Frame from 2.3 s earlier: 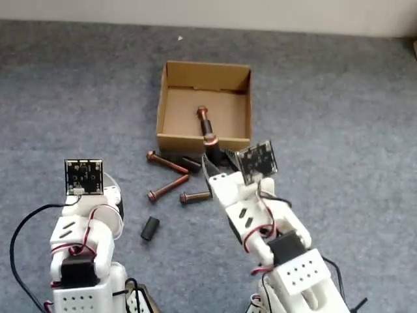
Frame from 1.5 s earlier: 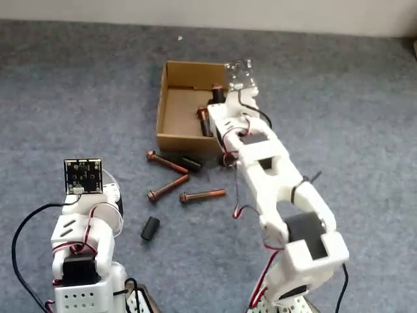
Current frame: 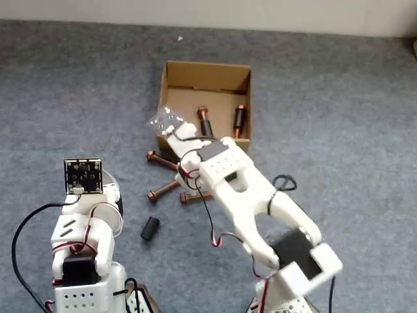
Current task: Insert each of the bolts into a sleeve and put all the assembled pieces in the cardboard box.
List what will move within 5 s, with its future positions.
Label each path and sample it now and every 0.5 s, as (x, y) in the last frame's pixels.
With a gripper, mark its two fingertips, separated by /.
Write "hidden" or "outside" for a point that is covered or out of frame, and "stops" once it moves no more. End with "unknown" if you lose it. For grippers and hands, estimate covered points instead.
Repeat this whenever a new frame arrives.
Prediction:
copper bolt: (168, 188) (167, 187) (165, 183) (167, 185) (167, 186) (169, 189) (170, 195) (171, 199) stops
left gripper: (98, 170)/(104, 170) (98, 170)/(104, 170) (98, 170)/(104, 170) (98, 170)/(104, 170) (98, 170)/(104, 170) (98, 170)/(104, 170) (96, 169)/(102, 169) (90, 165)/(96, 165) (94, 161)/(103, 161) (111, 158)/(128, 157) (127, 157)/(151, 154)
right gripper: (186, 168)/(203, 156) (182, 171)/(199, 158) (179, 170)/(196, 157) (185, 170)/(200, 157) (189, 170)/(203, 158) (187, 173)/(200, 161) (199, 175)/(211, 167) (225, 177)/(238, 172) (243, 176)/(256, 173) (248, 171)/(262, 170) (252, 168)/(267, 167)

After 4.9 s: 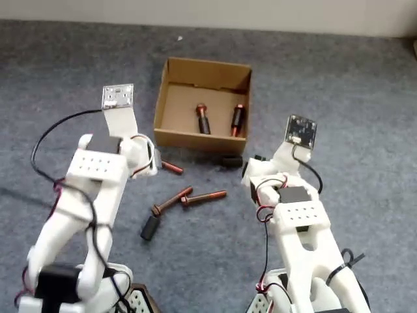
copper bolt: (162, 163) (162, 163) (163, 161) (152, 167) (144, 166) (136, 158) (129, 141) (139, 138) (152, 147) (157, 151) (165, 157)
black sleeve: (260, 163) (260, 163) (260, 163) (260, 163) (256, 166) (236, 178) (217, 171) (189, 182) (173, 186) (176, 184) (180, 182)
left gripper: (124, 155)/(149, 153) (141, 164)/(163, 157) (143, 160)/(161, 154) (146, 158)/(156, 157) (138, 154)/(147, 153) (130, 146)/(140, 146) (123, 132)/(134, 132) (133, 131)/(145, 130) (147, 143)/(159, 141) (150, 147)/(164, 146) (157, 154)/(172, 154)
right gripper: (252, 168)/(267, 167) (252, 168)/(267, 167) (252, 168)/(267, 167) (252, 168)/(267, 167) (248, 170)/(263, 169) (229, 182)/(244, 179) (208, 177)/(224, 172) (182, 191)/(196, 179) (166, 197)/(179, 178) (169, 195)/(181, 176) (174, 193)/(184, 173)

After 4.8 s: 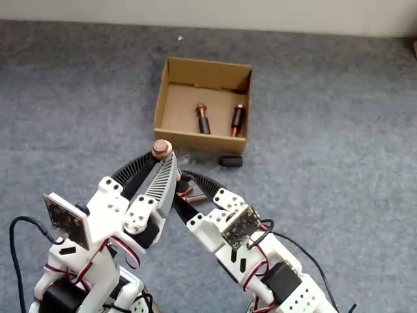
copper bolt with black sleeve: (203, 119) (203, 119) (203, 119) (203, 119) (203, 119) (203, 119) (203, 119) (202, 120) (193, 120) (187, 121) (186, 121)
copper bolt: (164, 157) (167, 157) (178, 168) (188, 166) (198, 145) (208, 124) (209, 106) (208, 115) hidden (226, 121) (226, 121)
black sleeve: (180, 182) (180, 182) (184, 180) (189, 170) (199, 148) (208, 126) (209, 106) (207, 114) hidden (226, 119) (226, 119)
left gripper: (155, 154)/(171, 153) (160, 154)/(174, 154) (151, 158)/(176, 164) (140, 163)/(168, 171) (127, 168)/(143, 171) (113, 172)/(119, 172) stops
right gripper: (174, 193)/(184, 173) (175, 194)/(184, 173) (177, 191)/(189, 170) (182, 180)/(196, 161) (191, 155)/(206, 142) (200, 130)/(217, 123) (200, 111)/(217, 105) (200, 118)/(216, 112) (203, 116)/(227, 110) (219, 139)/(245, 133) (223, 162)/(248, 156)

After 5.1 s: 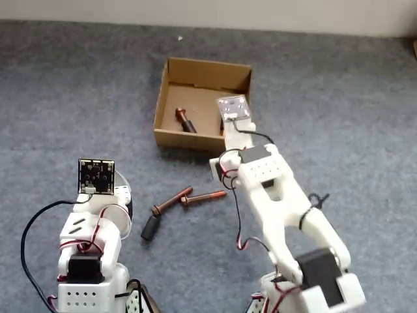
right gripper: (223, 167)/(248, 160) (220, 164)/(238, 159) (231, 164)/(246, 160) (247, 189)/(263, 188) (258, 207)/(272, 201) (269, 218)/(279, 207) (270, 220)/(280, 207) (269, 220)/(280, 206) (270, 218)/(279, 206) (265, 210)/(274, 200) (248, 191)/(261, 185)

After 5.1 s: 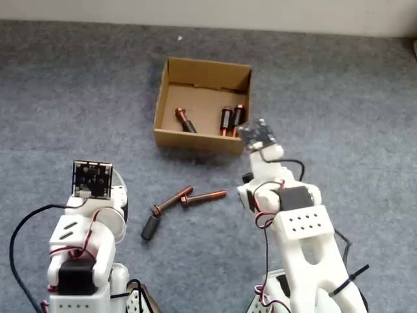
copper bolt: (172, 201) (172, 201) (172, 201) (167, 194) (158, 181) (150, 175) (146, 175) (146, 175) (148, 168) (150, 161) (150, 161)
black sleeve: (250, 182) (260, 178) (270, 174) (276, 171) stops
left gripper: (106, 170)/(113, 170) (128, 181)/(135, 184) (149, 193)/(156, 198) (158, 194)/(164, 201) (146, 181)/(150, 189) (133, 172)/(136, 181) (124, 166)/(128, 175) (124, 173)/(131, 181) (129, 166)/(137, 171) (131, 156)/(143, 156) (130, 162)/(149, 156)
right gripper: (244, 187)/(258, 182) (253, 183)/(268, 179) (263, 179)/(278, 177) (268, 176)/(283, 175) stops

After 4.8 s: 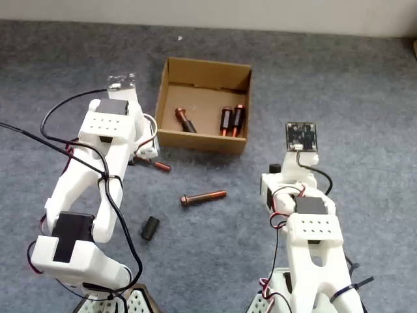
copper bolt: (150, 161) (150, 161) (150, 160) (148, 161) (145, 163) (136, 159) (129, 149) (128, 136) (147, 142) (162, 151) (166, 156)
black sleeve: (275, 172) (275, 172) (275, 172) (275, 172) (275, 172) (261, 173) (239, 176) (211, 184) (194, 188) (188, 191) (184, 194)
left gripper: (129, 161)/(147, 155) (130, 164)/(150, 157) (136, 162)/(153, 155) (135, 160)/(152, 154) (136, 158)/(147, 155) (129, 151)/(139, 149) (123, 140)/(133, 139) (121, 131)/(133, 130) (141, 137)/(153, 137) (156, 148)/(169, 147) (160, 153)/(174, 153)
right gripper: (268, 177)/(283, 176) (268, 177)/(283, 176) (268, 177)/(283, 176) (268, 177)/(283, 176) (268, 177)/(283, 176) (254, 178)/(269, 177) (231, 182)/(247, 180) (203, 190)/(218, 185) (186, 194)/(202, 187) (180, 197)/(196, 190) (177, 202)/(190, 190)

